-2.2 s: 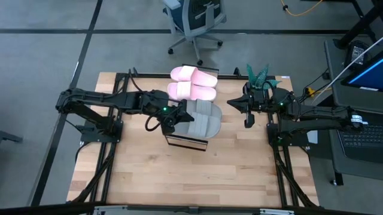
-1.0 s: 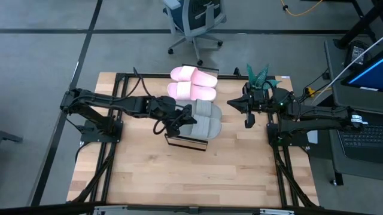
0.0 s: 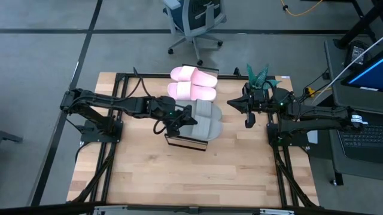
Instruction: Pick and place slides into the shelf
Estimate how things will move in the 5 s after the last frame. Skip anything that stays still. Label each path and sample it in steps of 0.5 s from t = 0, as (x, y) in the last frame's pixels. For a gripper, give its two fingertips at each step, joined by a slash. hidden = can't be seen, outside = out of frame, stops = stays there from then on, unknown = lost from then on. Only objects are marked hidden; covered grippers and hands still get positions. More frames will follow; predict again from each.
robot's left gripper: (197, 124)/(197, 124) (196, 124)/(196, 124) (196, 124)/(196, 124) (196, 124)/(196, 124) (197, 123)/(195, 124) (198, 121)/(195, 123) (197, 121)/(194, 124) (199, 121)/(196, 123) (201, 118)/(198, 121) stops

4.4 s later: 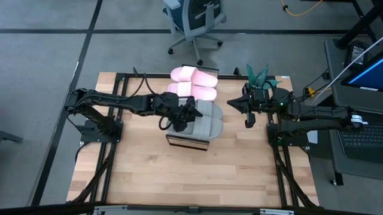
robot's left gripper: (202, 116)/(200, 119) (201, 117)/(198, 120) (199, 119)/(196, 122) (199, 120)/(196, 123) (198, 124)/(195, 126) (197, 123)/(194, 126) (197, 122)/(194, 125) (195, 123)/(192, 126) (192, 121)/(189, 124) (194, 116)/(191, 120) (199, 113)/(197, 117)

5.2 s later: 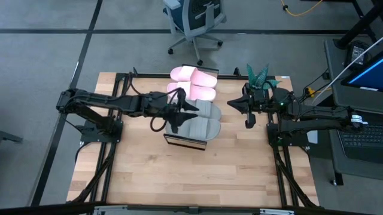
robot's left gripper: (199, 110)/(197, 115) (180, 93)/(181, 96) (171, 92)/(171, 92) stops
robot's right gripper: (228, 103)/(228, 102) (227, 107)/(227, 107) (221, 122)/(221, 122) (214, 129)/(214, 129) (214, 136)/(214, 136) (211, 133)/(211, 133) (212, 122)/(212, 121) (210, 123)/(209, 117) (207, 123)/(207, 119) (207, 125)/(207, 124) (207, 125)/(207, 124)

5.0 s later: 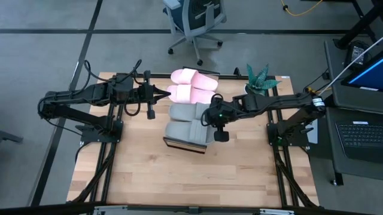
robot's left gripper: (171, 94)/(171, 94) (171, 94)/(171, 94) (171, 94)/(171, 94) (171, 94)/(171, 94) (171, 94)/(171, 94) (171, 94)/(171, 94) (170, 94)/(170, 95) (162, 89)/(162, 89) (142, 85)/(142, 85) (154, 100)/(154, 100) (147, 103)/(147, 104)
robot's right gripper: (207, 125)/(207, 124) (210, 124)/(210, 124) (211, 125)/(211, 123) (210, 122)/(210, 120) (215, 131)/(215, 131) (214, 135)/(214, 135) (212, 135)/(212, 135) (215, 119)/(215, 119) (229, 106)/(229, 106) (226, 122)/(226, 122) (234, 123)/(234, 123)

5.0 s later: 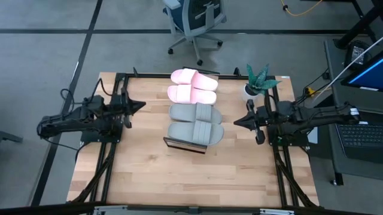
robot's left gripper: (147, 103)/(147, 104) (153, 113)/(153, 113) stops
robot's right gripper: (234, 123)/(234, 123) (233, 130)/(233, 129) (234, 134)/(234, 134) (233, 135)/(233, 135) (242, 131)/(241, 130) stops

